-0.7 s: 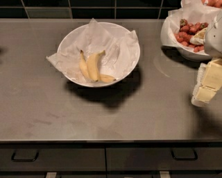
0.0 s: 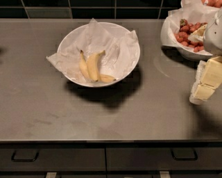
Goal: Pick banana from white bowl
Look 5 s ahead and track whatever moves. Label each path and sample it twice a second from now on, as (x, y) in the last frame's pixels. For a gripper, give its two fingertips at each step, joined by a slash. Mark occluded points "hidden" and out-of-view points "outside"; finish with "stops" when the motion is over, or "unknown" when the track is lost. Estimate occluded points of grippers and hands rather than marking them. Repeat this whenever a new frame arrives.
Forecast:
robot gripper: (195, 101)/(190, 38) (183, 94)/(182, 34) (172, 87)/(173, 30) (155, 83)/(160, 30) (134, 83)/(140, 38) (133, 84)/(138, 38) (120, 81)/(127, 39) (113, 78)/(121, 39) (106, 76)/(115, 40) (96, 71)/(109, 41) (94, 72)/(108, 43)

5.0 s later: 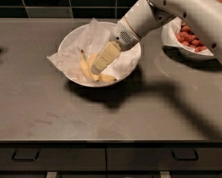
yellow banana: (94, 65) (94, 65) (94, 65) (94, 65) (93, 64) (92, 62) (90, 60) (89, 59) (90, 60) (93, 59) (99, 55)
robot gripper: (94, 72)/(108, 43) (91, 73)/(105, 46) (87, 74)/(102, 49) (85, 75)/(100, 52) (84, 75)/(97, 57) (85, 75)/(95, 62) (86, 75)/(94, 64) (87, 74)/(93, 66) (93, 73)/(98, 65) (101, 71)/(105, 62) (107, 68)/(111, 57)

